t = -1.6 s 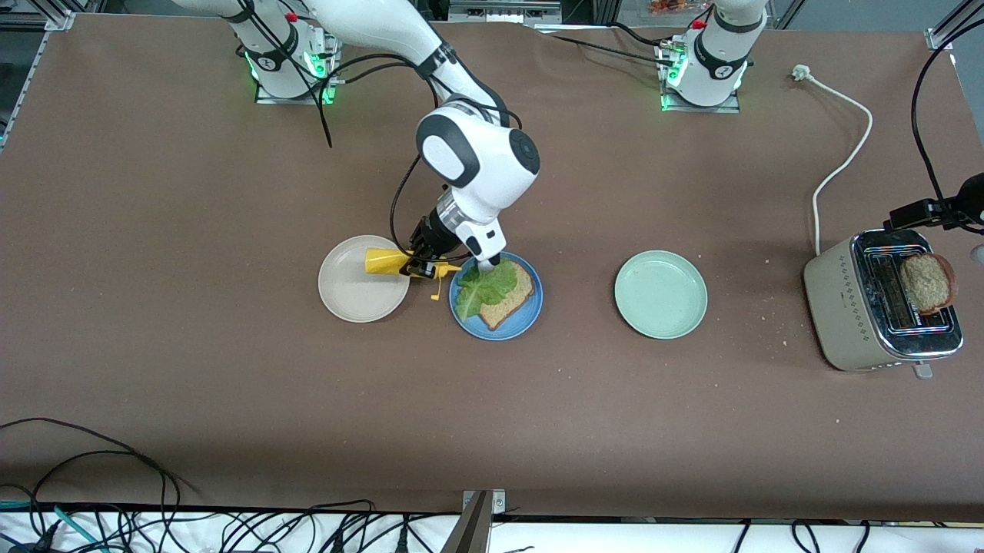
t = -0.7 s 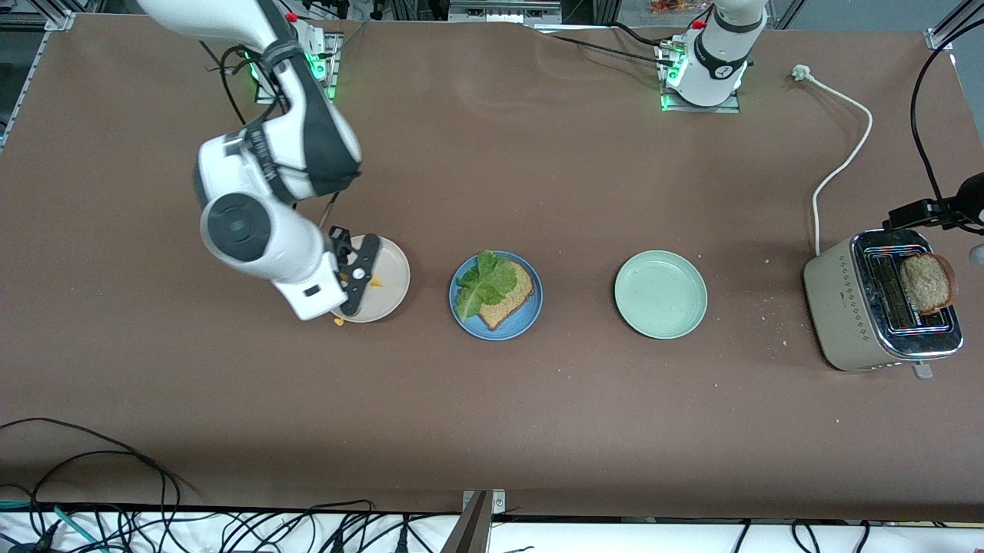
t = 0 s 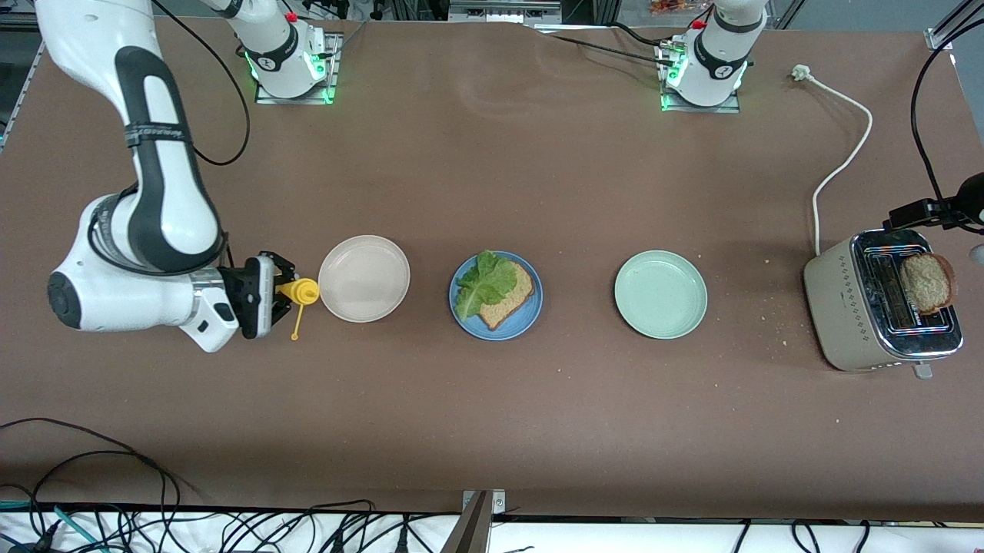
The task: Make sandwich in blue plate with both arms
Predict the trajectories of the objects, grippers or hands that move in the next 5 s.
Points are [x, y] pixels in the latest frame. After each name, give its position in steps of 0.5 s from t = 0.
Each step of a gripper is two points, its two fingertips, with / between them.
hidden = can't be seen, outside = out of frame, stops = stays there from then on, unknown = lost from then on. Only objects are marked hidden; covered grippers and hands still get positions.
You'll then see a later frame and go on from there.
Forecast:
yellow mustard bottle: [297, 290] [286, 281] [279, 273] stops
toasted bread slice: [924, 284] [924, 284] [924, 284] [924, 284] [924, 284] [925, 284] [938, 276] [926, 238] [845, 214] [720, 221] [605, 239]
robot's left gripper: [887, 227]/[941, 224] [899, 229]/[954, 224] [957, 251]/outside [933, 270]/[981, 260] [923, 272]/[966, 264] [929, 273]/[943, 270] [948, 265]/[955, 264] [979, 211]/[982, 211] [873, 195]/[876, 194] [737, 206]/[740, 205] [618, 219]/[621, 218]
robot's right gripper: [305, 291]/[305, 284] [294, 280]/[293, 274] [299, 272]/[297, 266] [299, 273]/[295, 258] [282, 287]/[271, 247] [245, 296]/[239, 254] [204, 298]/[204, 254] [170, 287]/[184, 245] [101, 249]/[143, 221] [79, 232]/[135, 222] [94, 231]/[152, 223]

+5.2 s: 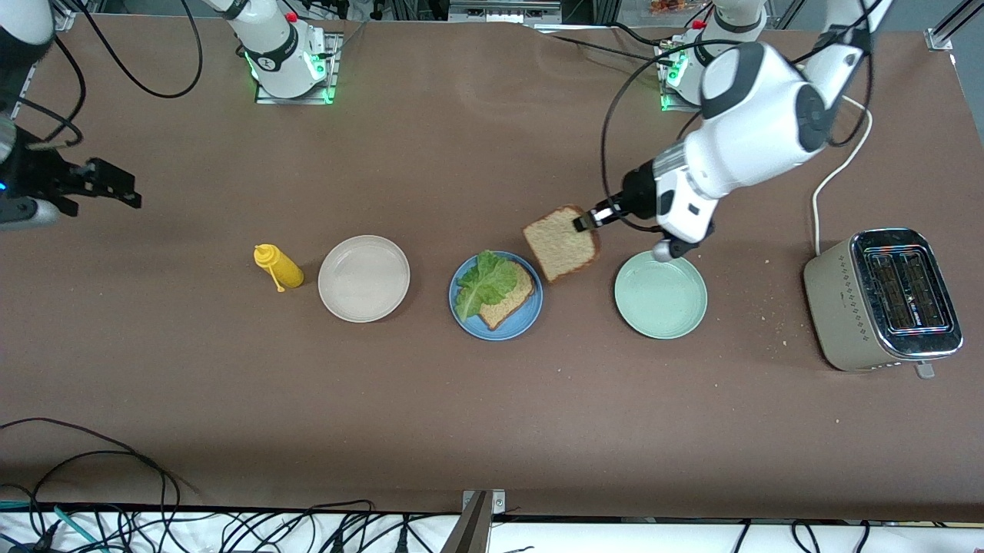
toasted bread slice: [561, 243] [522, 259] [506, 273] [498, 284] [490, 282] [485, 285] [485, 291] [491, 287] stops
robot's left gripper: [575, 224]/[577, 222] [531, 239]/[533, 238] [511, 255]/[513, 254] [507, 264]/[510, 262] [495, 262]/[498, 261] [491, 265]/[494, 264] [495, 272]/[497, 271] [507, 270]/[510, 268] [512, 264]/[514, 262] [511, 264]/[517, 261] [504, 269]/[529, 253]
robot's right gripper: [77, 210]/[136, 203] [71, 178]/[129, 175] [68, 184]/[127, 181] stops

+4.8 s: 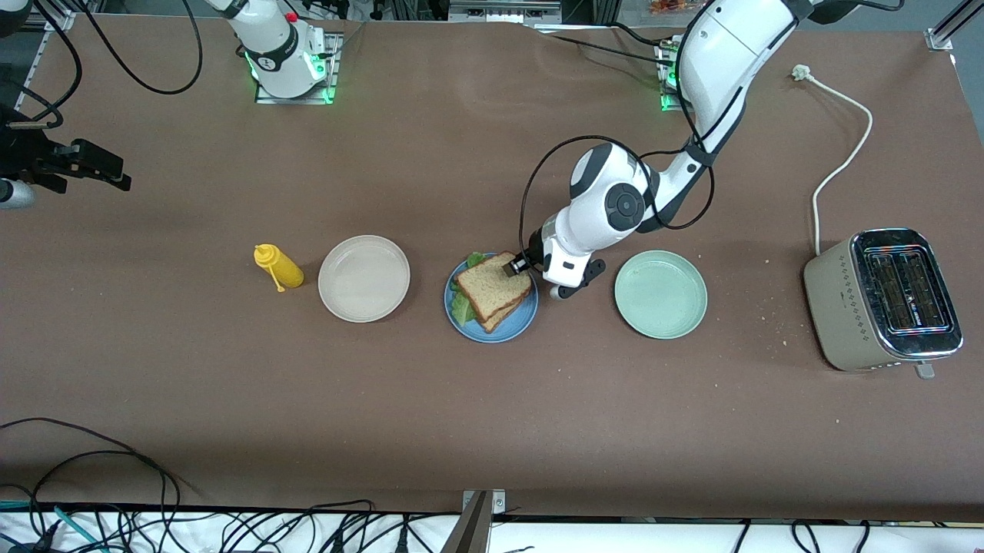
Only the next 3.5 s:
robot's left gripper: [505, 268]/[524, 256] [516, 269]/[549, 248] [618, 259]/[658, 235] [738, 241]/[788, 226] [792, 231]/[844, 220] [781, 228]/[832, 218] [791, 227]/[841, 217] [789, 227]/[839, 218]

